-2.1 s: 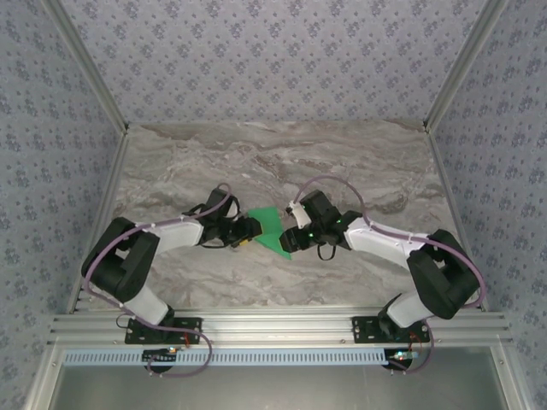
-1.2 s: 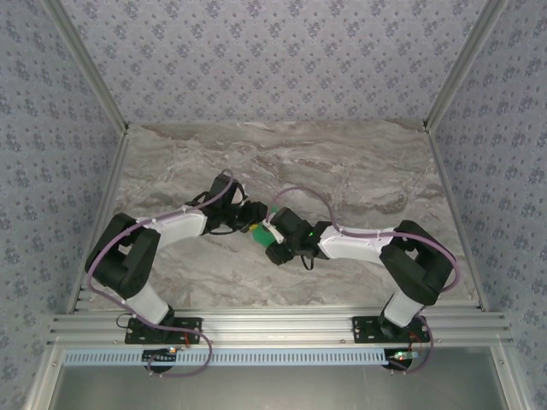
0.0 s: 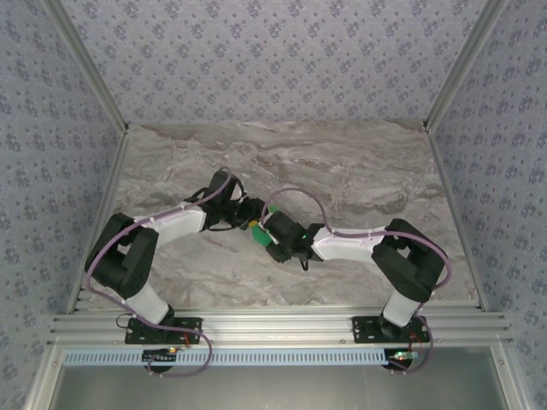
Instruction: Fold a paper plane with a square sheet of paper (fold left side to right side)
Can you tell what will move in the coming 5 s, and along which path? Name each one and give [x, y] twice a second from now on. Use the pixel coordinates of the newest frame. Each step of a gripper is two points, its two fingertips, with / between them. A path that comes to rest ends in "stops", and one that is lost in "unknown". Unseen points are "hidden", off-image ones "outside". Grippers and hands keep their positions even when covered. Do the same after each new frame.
robot's left gripper: [261, 220]/[269, 214] [257, 219]/[265, 212] [246, 231]/[256, 224] [257, 233]/[265, 227] [264, 231]/[272, 226] stops
robot's right gripper: [274, 248]/[283, 240] [278, 244]/[279, 243] [279, 245]/[279, 245] [277, 244]/[277, 244] [278, 245]/[279, 244] [277, 241]/[282, 239] [281, 227]/[287, 228] [277, 229]/[282, 230] [278, 230]/[279, 231] stops

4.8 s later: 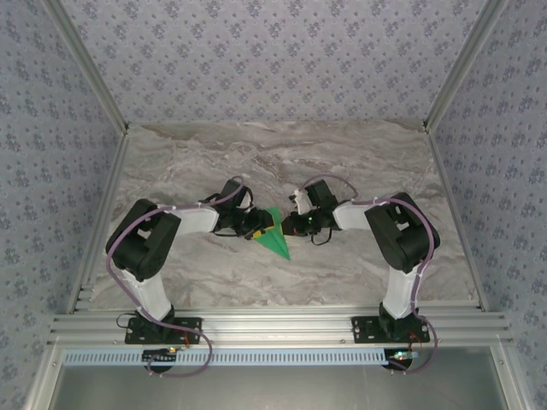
robot's left gripper: [264, 232]/[273, 226] [264, 232]/[272, 227] [264, 232]/[272, 227] [264, 232]/[272, 227] [264, 232]/[272, 227] [266, 224]/[272, 220] [271, 221]/[276, 218] [269, 226]/[274, 223] stops
robot's right gripper: [280, 232]/[281, 232] [281, 232]/[282, 232] [281, 232]/[282, 232] [280, 231]/[281, 231] [282, 232]/[283, 232] [281, 232]/[282, 232] [281, 232]/[282, 232] [281, 232]/[282, 232] [281, 223]/[288, 223] [274, 245]/[279, 245] [277, 251]/[283, 250]

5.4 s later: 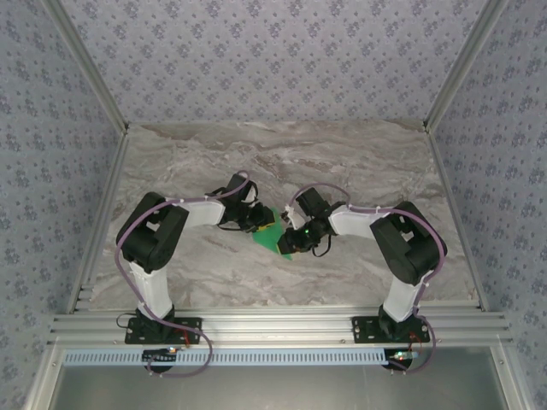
robot's left gripper: [269, 226]/[273, 223] [269, 226]/[273, 223] [270, 228]/[274, 226] [270, 228]/[274, 226] [270, 228]/[274, 226] [276, 231]/[280, 229] [284, 239]/[288, 238] [283, 243]/[285, 242] [281, 242]/[283, 241] [271, 232]/[273, 231] [261, 222]/[263, 221]
robot's right gripper: [279, 253]/[284, 252] [283, 257]/[287, 257] [290, 265]/[294, 265] [292, 265]/[295, 265] [288, 255]/[289, 255] stops

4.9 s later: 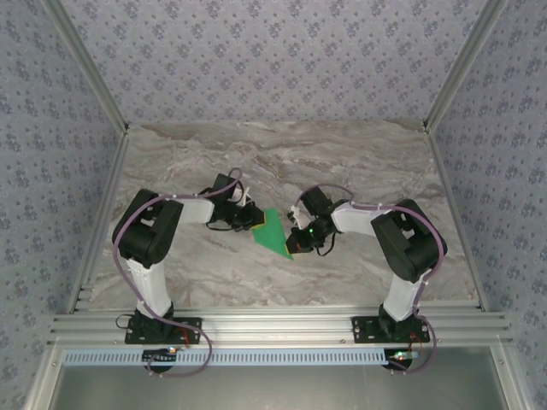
green folded paper: [269, 231] [269, 229] [268, 229] [271, 231] [274, 233] [274, 233] [272, 213] [271, 192] [279, 185] [282, 188] [285, 197]
robot's left gripper: [262, 223]/[264, 222] [254, 217]/[256, 216] [251, 213]/[252, 211] [227, 200]/[231, 197] [245, 221]/[253, 216] [259, 219]/[265, 214] [265, 208]/[265, 208] [264, 162]/[264, 162] [272, 157]/[272, 157] [274, 159]/[274, 159] [248, 168]/[260, 164]
robot's right gripper: [290, 254]/[290, 254] [289, 252]/[289, 252] [288, 252]/[288, 252] [289, 256]/[293, 255] [291, 235]/[306, 232] [294, 236]/[310, 234] [305, 226]/[322, 230] [315, 206]/[322, 212] [290, 198]/[292, 200] [283, 197]/[284, 197] [291, 207]/[294, 206]

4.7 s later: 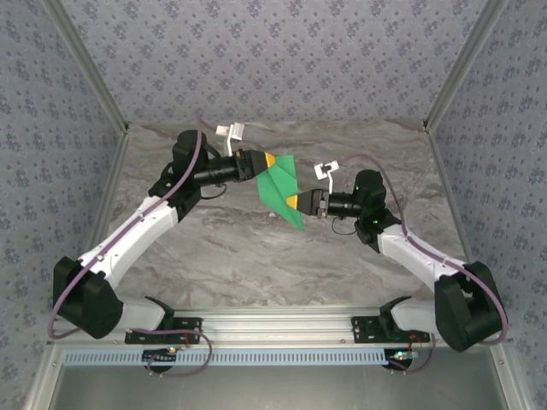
green folded paper: [281, 189] [288, 203] [290, 215] [292, 228] [294, 237] [295, 237] [296, 238] [291, 237] [289, 236] [289, 240] [285, 239]
robot's left gripper: [271, 161]/[274, 160] [232, 177]/[246, 174] [208, 196]/[226, 192] [208, 201]/[226, 197] [245, 226]/[261, 220] [278, 223]/[292, 217] [292, 220]/[294, 220] [281, 220]/[281, 220] [283, 220]/[283, 220] [279, 224]/[280, 223] [258, 210]/[271, 209]
robot's right gripper: [286, 201]/[287, 201] [294, 217]/[296, 216] [303, 224]/[305, 222] [294, 245]/[301, 233] [282, 233]/[310, 219] [312, 221]/[334, 223] [310, 228]/[322, 230] [302, 226]/[310, 227] [296, 225]/[299, 226] [298, 228]/[298, 228] [301, 229]/[301, 229]

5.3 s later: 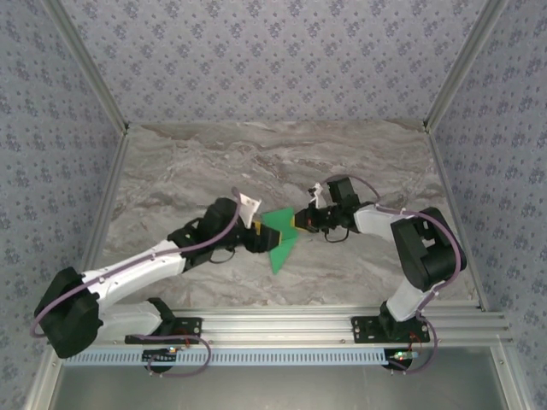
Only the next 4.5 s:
green folded paper: [279, 235] [279, 235] [278, 235] [276, 234] [277, 235] [278, 235] [283, 233] [289, 231] stops
robot's left gripper: [265, 228]/[280, 234] [267, 252]/[285, 262] [271, 249]/[289, 260] [273, 250]/[285, 259] [275, 252]/[281, 256] [278, 253]/[280, 255] [280, 249]/[281, 249] [288, 244]/[290, 244] [288, 242]/[289, 242] [293, 240]/[293, 240]
robot's right gripper: [291, 225]/[291, 225] [290, 227]/[290, 227] [288, 224]/[288, 224] [287, 225]/[288, 226] [288, 226]/[288, 226] [287, 225]/[289, 226] [309, 202]/[323, 209] [306, 225]/[320, 229] [297, 225]/[310, 228] [294, 224]/[305, 227]

